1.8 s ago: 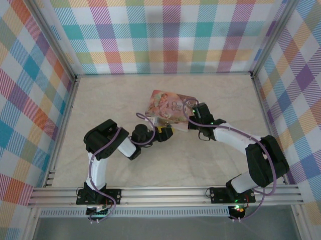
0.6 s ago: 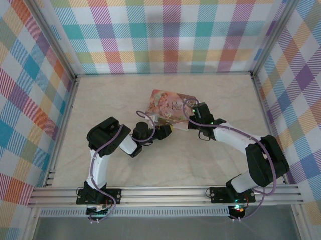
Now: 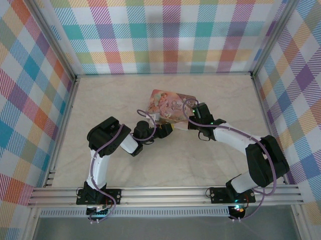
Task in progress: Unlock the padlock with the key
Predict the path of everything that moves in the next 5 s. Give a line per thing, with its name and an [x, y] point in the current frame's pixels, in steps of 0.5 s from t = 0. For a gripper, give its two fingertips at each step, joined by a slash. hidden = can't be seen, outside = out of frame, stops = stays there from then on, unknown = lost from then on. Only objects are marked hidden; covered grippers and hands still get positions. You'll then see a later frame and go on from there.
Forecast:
pink illustrated tin box: [170, 109] [170, 108] [170, 108] [172, 109] [168, 108] [163, 107] [162, 106] [161, 106] [161, 106] [161, 106] [163, 104]
robot's left gripper: [169, 126]/[173, 125] [168, 126]/[170, 126] [168, 126]/[169, 126] [168, 128]/[168, 128] [167, 130]/[168, 130] [167, 131]/[169, 130] [166, 131]/[168, 131] [149, 132]/[159, 130] [144, 127]/[156, 124] [150, 124]/[162, 122] [158, 121]/[167, 120]
robot's right gripper: [193, 120]/[193, 120] [193, 120]/[193, 120] [193, 120]/[193, 120] [196, 118]/[196, 118] [196, 111]/[196, 111] [188, 106]/[188, 106] stops

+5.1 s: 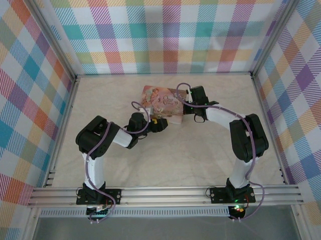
robot's left gripper: [160, 121]/[168, 121] [162, 121]/[169, 121] [161, 122]/[168, 122] [163, 120]/[169, 119] [163, 119]/[168, 119] [162, 119]/[165, 118] [160, 120]/[162, 120] [160, 120]/[161, 120] [159, 122]/[160, 121] [161, 124]/[162, 123] [165, 125]/[166, 124]
robot's right gripper: [186, 106]/[186, 106] [186, 106]/[186, 106] [186, 107]/[186, 107] [186, 107]/[187, 107] [186, 107]/[186, 107] [186, 107]/[186, 107] [185, 107]/[185, 107] [185, 107]/[185, 107] [183, 106]/[183, 106] [185, 107]/[185, 107] [195, 113]/[195, 113]

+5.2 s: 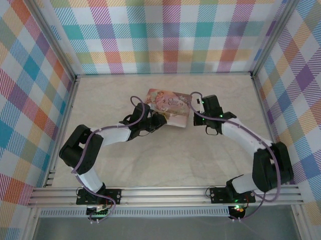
small silver key: hidden [191, 121] [187, 123] [185, 130] [182, 129] [178, 128] [175, 126] [172, 123] [171, 122] stops
robot's left gripper: [166, 121]/[167, 121] [166, 120]/[167, 119] [168, 120]/[168, 119] [168, 119]/[169, 119] [169, 119]/[169, 118] [170, 118]/[170, 117] stops
robot's right gripper: [197, 116]/[197, 116] [192, 121]/[192, 121] [189, 123]/[189, 123] [187, 132]/[187, 132] [184, 130]/[185, 130] [179, 130]/[179, 130] [175, 127]/[175, 127] [173, 124]/[173, 124] [173, 124]/[173, 124] stops

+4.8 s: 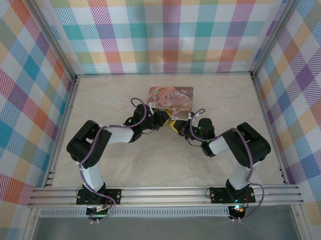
robot's right gripper: [172, 123]/[172, 123] [172, 121]/[172, 121] [175, 119]/[175, 119] [173, 120]/[173, 120] [172, 120]/[172, 120] [170, 117]/[170, 117] [170, 118]/[170, 118] [169, 117]/[169, 118] [177, 122]/[177, 125] [180, 127]/[185, 130] [172, 129]/[178, 128]

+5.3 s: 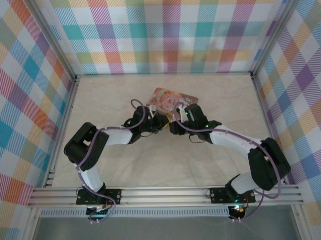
pink illustrated tin box: [172, 107] [172, 107] [172, 108] [172, 109] [171, 109] [171, 109] [170, 110] [172, 112] stops
robot's left gripper: [170, 121]/[170, 121] [168, 123]/[169, 122] [169, 122]/[169, 121] [169, 121]/[169, 121] [168, 121]/[169, 120] [168, 120]/[168, 119] [166, 125]/[168, 123] [160, 130]/[164, 126] [148, 121]/[154, 116] [143, 111]/[153, 104] [146, 115]/[155, 109]
robot's right gripper: [170, 127]/[176, 125] [167, 126]/[172, 124] [167, 127]/[173, 124] [166, 128]/[173, 125] [165, 126]/[171, 124] [168, 124]/[168, 124] [168, 129]/[168, 129] [169, 136]/[169, 136] [169, 136]/[169, 136] [171, 138]/[171, 138] [173, 141]/[173, 141]

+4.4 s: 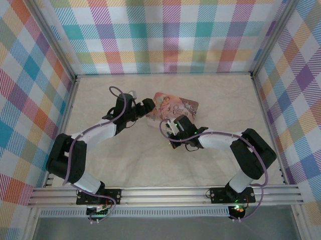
robot's left gripper: [143, 111]/[153, 104] [146, 115]/[155, 109] [147, 115]/[156, 110] stops

